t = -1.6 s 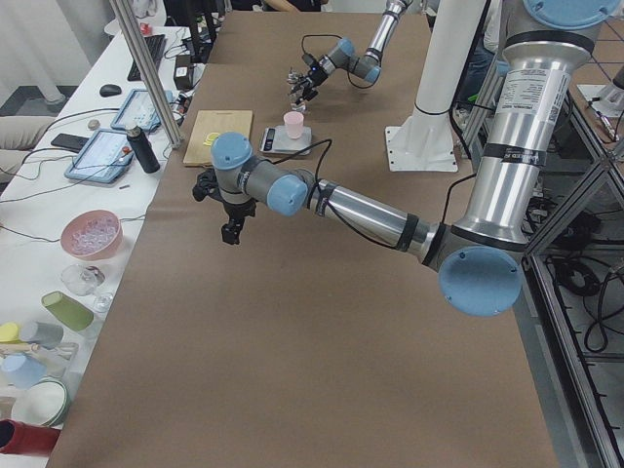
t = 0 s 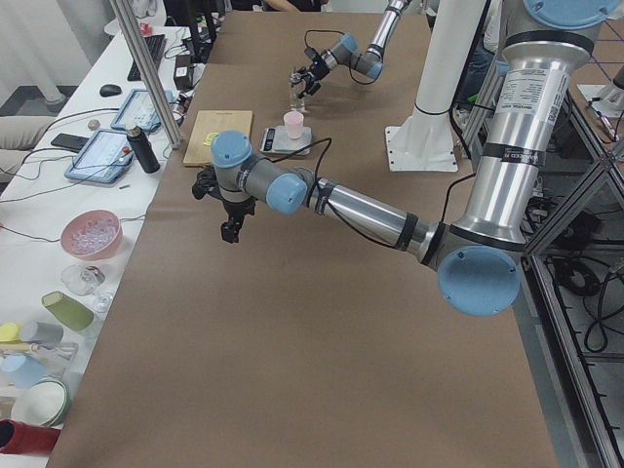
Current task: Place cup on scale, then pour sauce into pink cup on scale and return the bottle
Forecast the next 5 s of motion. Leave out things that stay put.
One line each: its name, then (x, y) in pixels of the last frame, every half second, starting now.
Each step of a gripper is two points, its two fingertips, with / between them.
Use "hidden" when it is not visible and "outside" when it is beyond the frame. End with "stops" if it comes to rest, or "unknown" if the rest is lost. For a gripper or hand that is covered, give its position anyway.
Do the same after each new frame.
robot's left gripper: (235, 241)/(250, 216) (236, 239)/(251, 214) (236, 239)/(251, 214) (236, 239)/(251, 214) (236, 240)/(251, 215) (235, 241)/(251, 216) (233, 250)/(249, 225) (233, 263)/(248, 236) (237, 304)/(251, 273) (242, 322)/(254, 289) (243, 330)/(252, 296)
robot's right gripper: (298, 96)/(290, 86) (302, 98)/(294, 88) (309, 95)/(301, 85) (316, 87)/(308, 77) (317, 73)/(309, 63) (298, 59)/(292, 49) (273, 52)/(269, 42) (265, 34)/(264, 27) (273, 30)/(273, 23) (286, 20)/(286, 12) (293, 16)/(292, 6)

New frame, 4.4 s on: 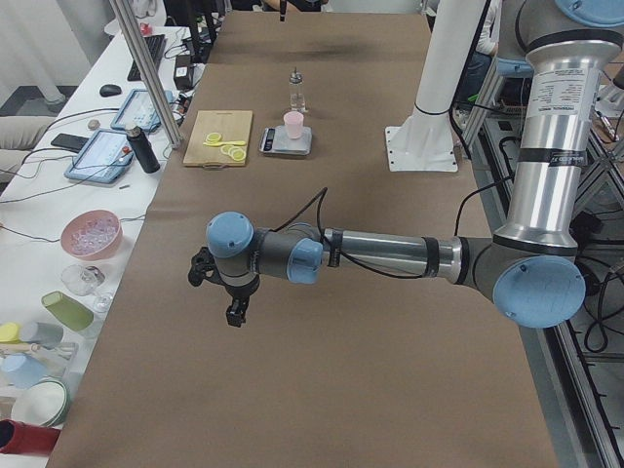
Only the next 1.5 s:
robot's left gripper: (242, 320)/(254, 288) (242, 327)/(252, 294) (246, 340)/(254, 306) (239, 335)/(250, 301)
robot's right gripper: (283, 20)/(283, 12) (293, 17)/(291, 7) stops

